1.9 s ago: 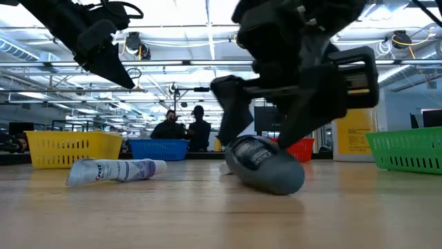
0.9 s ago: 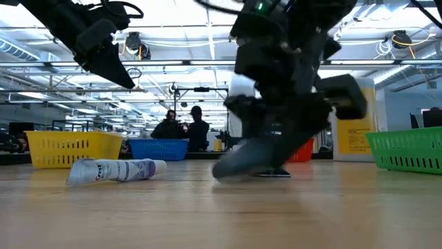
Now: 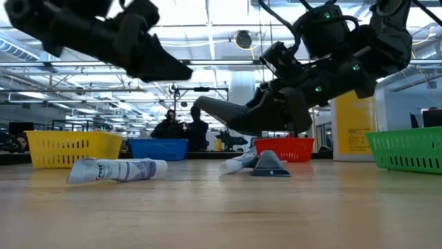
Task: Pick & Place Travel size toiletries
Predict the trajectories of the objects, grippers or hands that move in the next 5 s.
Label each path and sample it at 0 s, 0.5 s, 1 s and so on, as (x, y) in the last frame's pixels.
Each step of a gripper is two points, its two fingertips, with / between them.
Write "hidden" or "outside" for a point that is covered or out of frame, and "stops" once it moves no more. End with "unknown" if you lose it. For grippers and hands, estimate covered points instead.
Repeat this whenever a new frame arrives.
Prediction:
grey bottle: (233, 116) (233, 116) (223, 115) (211, 117) (190, 129) (169, 141) hidden hidden hidden hidden hidden
round mirror in clear wrapper: (262, 160) (262, 160) (262, 160) (262, 160) (262, 160) (262, 160) (262, 160) (262, 160) (262, 160) (258, 158) (249, 150)
robot's left gripper: (193, 75)/(193, 72) (229, 115)/(235, 107) (232, 116)/(236, 111) (203, 114)/(209, 113) (161, 115)/(168, 117) (160, 137)/(166, 135) (158, 140)/(167, 137) (165, 105)/(175, 95) (162, 117)/(171, 107) (174, 129)/(184, 119) (205, 99)/(205, 101)
robot's right gripper: (234, 124)/(234, 119) (233, 122)/(233, 117) (234, 124)/(234, 119) (248, 125)/(252, 115) (248, 111)/(252, 105) (247, 111)/(250, 106) (247, 111)/(250, 106) (258, 127)/(259, 118) (273, 152)/(270, 143) (266, 170)/(265, 165) (254, 142)/(254, 142)

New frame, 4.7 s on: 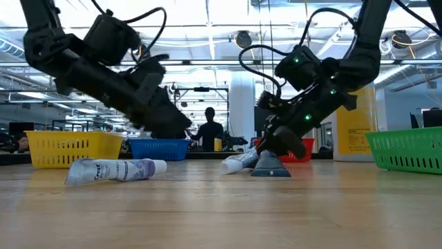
round mirror in clear wrapper: (256, 157) (245, 145) (234, 134) (231, 131) (207, 124) (147, 105) (88, 97) (82, 104) (83, 105) (83, 115) (78, 128)
robot's left gripper: (184, 131)/(191, 123) (218, 72)/(217, 78) (220, 88)/(215, 94) (229, 108)/(228, 110) (228, 109)/(228, 110) (172, 47)/(173, 46) (103, 74)/(103, 73) (97, 81)/(97, 81) (96, 82)/(97, 81) (97, 94)/(98, 94) (94, 114)/(98, 110)
robot's right gripper: (266, 170)/(266, 169) (250, 121)/(250, 121) (243, 103)/(243, 103) (243, 102)/(243, 102) (243, 101)/(242, 101) (245, 94)/(242, 92) stops

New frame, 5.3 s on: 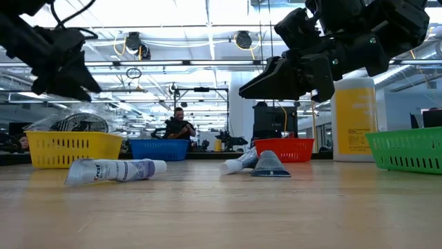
round mirror in clear wrapper: (77, 129) (77, 129) (77, 144) hidden hidden hidden hidden hidden hidden hidden hidden
dark grey tube: (270, 165) (270, 165) (270, 165) (270, 165) (270, 165) (270, 165) (270, 165) (271, 165) (273, 164) (286, 163) (283, 162)
robot's left gripper: (94, 101)/(102, 93) (100, 101)/(100, 95) (93, 126)/(94, 126) (73, 134)/(73, 134) (84, 144)/(84, 144) (125, 86)/(125, 85) (149, 84)/(149, 83) (153, 87)/(153, 86) stops
robot's right gripper: (244, 93)/(242, 92) (244, 94)/(242, 92) (244, 93)/(242, 92) (244, 93)/(242, 92) (244, 93)/(242, 92) (244, 94)/(243, 94) (269, 130)/(262, 129) (257, 132)/(264, 130) (269, 160)/(278, 152) (278, 130)/(289, 127) (280, 157)/(293, 154)

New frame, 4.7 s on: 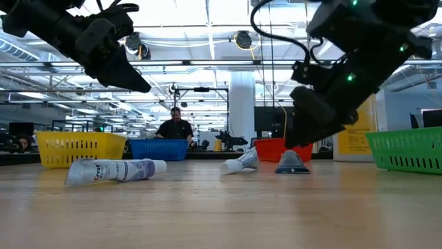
dark grey tube: (291, 163) (278, 162) (280, 160) (282, 157) (322, 140) (407, 115) hidden hidden hidden hidden hidden
robot's right gripper: (289, 143)/(302, 142) (279, 159)/(288, 153) (271, 144)/(279, 141) (268, 161)/(278, 156) (270, 123)/(272, 122) (420, 110)/(423, 110) (434, 136)/(438, 136) (412, 138)/(419, 138) (302, 62)/(302, 72) (252, 110)/(242, 118) (254, 159)/(238, 155)

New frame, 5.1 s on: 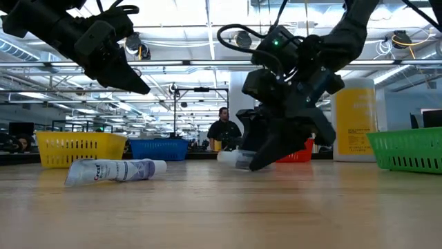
small white-capped toothpaste tube: (244, 159) (243, 124) hidden hidden hidden hidden hidden hidden hidden hidden hidden
white and purple Crest toothpaste tube: (114, 171) (114, 171) (114, 171) (114, 171) (114, 171) (113, 171) (112, 171) (144, 163) (197, 151) (259, 120) (274, 120)
robot's left gripper: (150, 91)/(151, 90) (150, 91)/(151, 90) (151, 91)/(151, 90) (151, 91)/(151, 91) (151, 91)/(151, 91) (151, 89)/(151, 88) (143, 95)/(143, 95) (142, 97)/(142, 96) (140, 100)/(140, 99) (142, 98)/(142, 97) (145, 95)/(145, 95)
robot's right gripper: (254, 164)/(241, 159) (240, 133)/(240, 133) (277, 122)/(278, 122) (275, 143)/(277, 143) (260, 124)/(266, 125) (193, 85)/(189, 92) (159, 150)/(141, 153) (151, 167)/(144, 166) (209, 151)/(206, 151) (266, 114)/(267, 114) (285, 117)/(287, 118)

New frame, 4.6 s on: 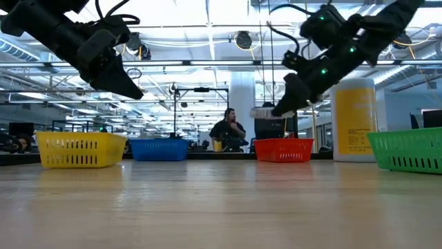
white and purple Crest toothpaste tube: (271, 113) (275, 122) (278, 129) hidden hidden (283, 142) stops
robot's left gripper: (143, 97)/(143, 96) (145, 95)/(145, 95) (145, 95)/(146, 95) (145, 96)/(145, 95) (145, 96)/(145, 95) (145, 96)/(145, 95) (145, 96)/(145, 95) (116, 111)/(117, 111) (112, 132)/(112, 132) (123, 133)/(123, 133) (122, 140)/(122, 140)
robot's right gripper: (273, 111)/(275, 111) (285, 119)/(288, 120) (279, 132)/(282, 132) (274, 141)/(278, 142) (273, 124)/(281, 128) (275, 137)/(279, 137) (263, 124)/(265, 124) (256, 102)/(256, 103) (252, 97)/(253, 98) stops

